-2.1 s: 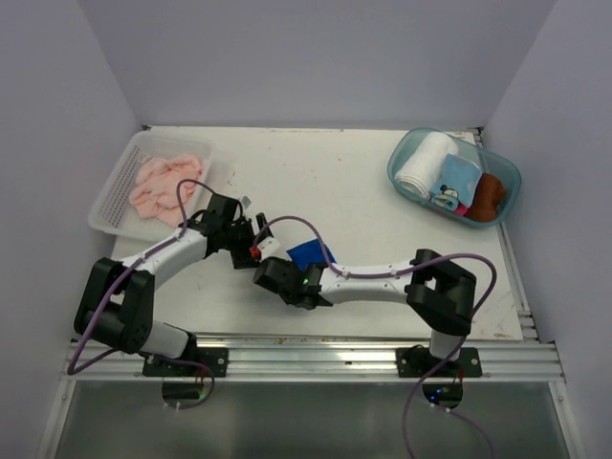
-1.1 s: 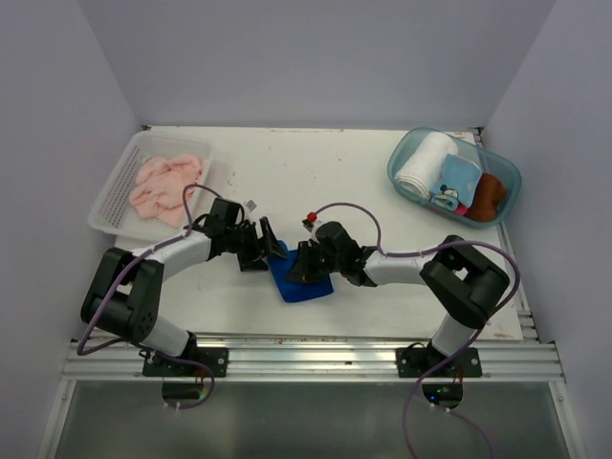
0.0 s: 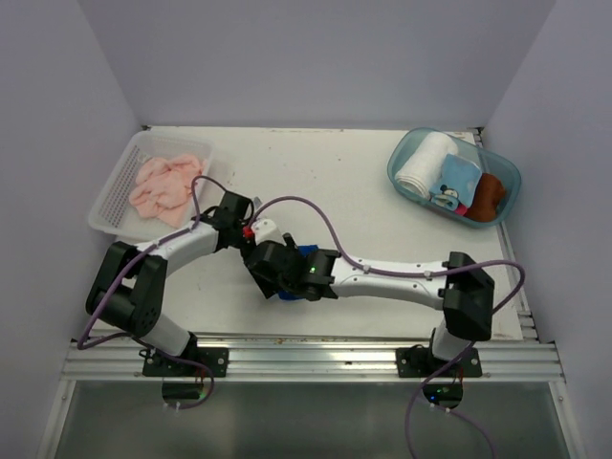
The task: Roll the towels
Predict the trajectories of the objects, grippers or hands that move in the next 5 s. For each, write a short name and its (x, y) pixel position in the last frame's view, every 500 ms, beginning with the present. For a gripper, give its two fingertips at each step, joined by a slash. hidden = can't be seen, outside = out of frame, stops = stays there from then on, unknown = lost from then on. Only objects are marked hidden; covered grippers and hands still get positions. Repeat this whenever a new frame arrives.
robot's left gripper: (276, 262)/(281, 259) (276, 262)/(282, 260) (273, 265)/(288, 259) (275, 254)/(294, 246) (278, 254)/(299, 246) (291, 259)/(298, 256) (292, 258)/(297, 256) (293, 259)/(297, 257) (295, 263)/(299, 262) (290, 262)/(294, 261) (287, 268)/(291, 266)
robot's right gripper: (266, 278)/(288, 263) (278, 279)/(290, 269) (289, 278)/(291, 277) (299, 272)/(301, 272) (300, 272)/(301, 272) (297, 270)/(305, 272) (323, 257)/(342, 259) (331, 269)/(336, 270) (329, 258)/(329, 258) (331, 258)/(331, 258) (330, 249)/(342, 248)

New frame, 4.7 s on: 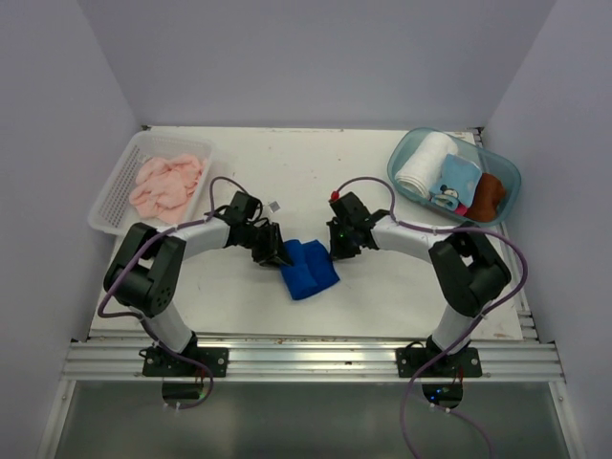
robot's left gripper: (288, 267)/(292, 265) (286, 268)/(290, 266) (284, 268)/(288, 266) (284, 268)/(288, 266) (284, 268)/(288, 266) (283, 268)/(289, 265) (276, 262)/(296, 252) (277, 263)/(299, 252) (288, 267)/(299, 261) stops
robot's right gripper: (332, 258)/(332, 257) (301, 254)/(321, 246) (276, 279)/(297, 264) (284, 282)/(301, 269) (280, 288)/(300, 273) (292, 283)/(298, 278) (300, 275)/(305, 272) (301, 277)/(305, 276) (296, 280)/(302, 280) (308, 266)/(324, 264) (319, 278)/(330, 279)

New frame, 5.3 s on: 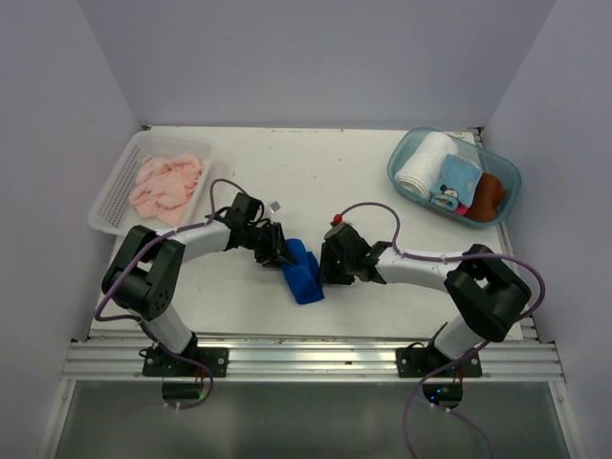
robot's left gripper: (291, 267)/(296, 265) (293, 271)/(297, 269) (291, 272)/(295, 270) (284, 269)/(289, 267) (282, 271)/(287, 269) (282, 271)/(287, 269) (282, 271)/(287, 270) (282, 271)/(288, 269) (272, 272)/(294, 262) (271, 267)/(294, 255) (276, 269)/(297, 256)
robot's right gripper: (318, 280)/(328, 280) (319, 273)/(319, 273) (318, 269)/(318, 269) (320, 268)/(320, 268) (320, 263)/(334, 261) (274, 279)/(291, 264) (275, 289)/(289, 272) (287, 289)/(301, 276) (298, 278)/(305, 274) (300, 274)/(306, 272) (297, 274)/(303, 273)

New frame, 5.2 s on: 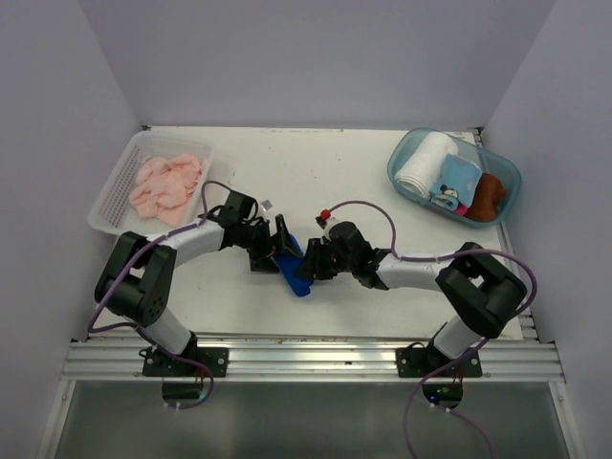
dark blue towel: (294, 266) (294, 266) (295, 267) (297, 266) (297, 266) (297, 266) (297, 265) (297, 264) (308, 255) (319, 245) (333, 233)
robot's left gripper: (280, 269)/(300, 256) (284, 270)/(304, 258) (286, 270)/(302, 260) (290, 268)/(300, 263) (292, 267)/(301, 262) (292, 267)/(300, 262) (291, 267)/(300, 262) (291, 267)/(299, 262) (288, 269)/(303, 260) (283, 254)/(303, 240) (277, 247)/(296, 233)
robot's right gripper: (295, 274)/(301, 274) (295, 273)/(300, 274) (295, 273)/(299, 275) (297, 273)/(312, 275) (306, 257)/(329, 250) (282, 283)/(307, 262) (286, 286)/(307, 265) (289, 284)/(306, 268) (298, 278)/(305, 272) (318, 270)/(326, 266) (332, 247)/(341, 244)

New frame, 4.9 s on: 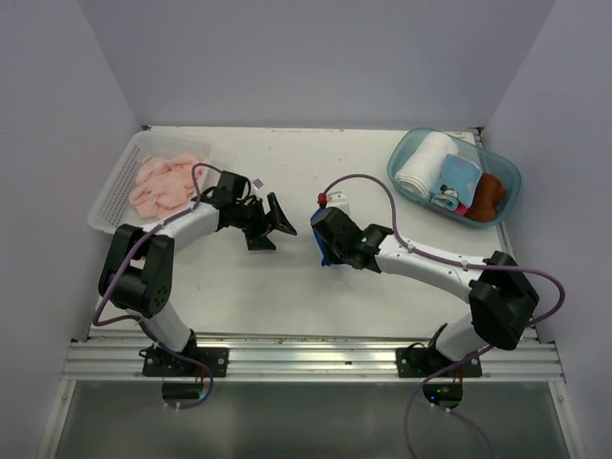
dark blue towel: (327, 238) (377, 208) (480, 167) (499, 174) (496, 179) (485, 191) (485, 192) stops
robot's left gripper: (276, 247)/(295, 233) (268, 241)/(286, 227) (267, 239)/(284, 225) (270, 242)/(286, 229) (271, 242)/(287, 229) (271, 243)/(287, 230) (271, 245)/(287, 232) (271, 245)/(287, 232) (265, 234)/(283, 223) (210, 182)/(234, 171) (168, 188)/(189, 175)
robot's right gripper: (330, 251)/(339, 248) (366, 219)/(375, 218) (478, 174)/(489, 178) (487, 194)/(497, 195) (486, 195)/(496, 195) (475, 203)/(485, 203) (470, 203)/(489, 203) (474, 196)/(502, 198) (450, 169)/(482, 175) (333, 217)/(362, 210) (332, 228)/(360, 221)

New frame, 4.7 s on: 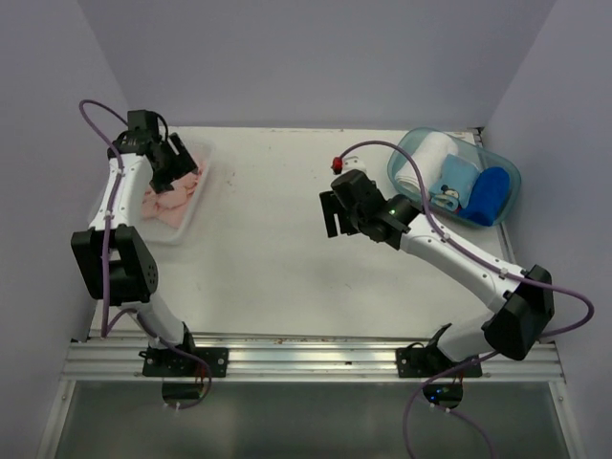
pink towel: (165, 188) (167, 189) (172, 145) (199, 132) (295, 232) (301, 237) (301, 238) (310, 226) (319, 174) (323, 190) (317, 242)
robot's left gripper: (176, 187)/(198, 173) (167, 194)/(186, 182) (166, 154)/(166, 154) (218, 69)/(218, 69) (299, 218)/(316, 217) (232, 247)/(261, 241) (221, 256)/(244, 249) (244, 231)/(244, 231) (208, 88)/(208, 88) (222, 246)/(222, 246) (200, 230)/(200, 230)
robot's right gripper: (331, 223)/(359, 216) (334, 227)/(362, 219) (338, 225)/(366, 218) (389, 202)/(422, 205) (406, 211)/(439, 217) (345, 255)/(375, 251) (332, 278)/(358, 279) (355, 256)/(355, 256) (405, 112)/(405, 112) (411, 231)/(432, 235) (406, 264)/(430, 271)

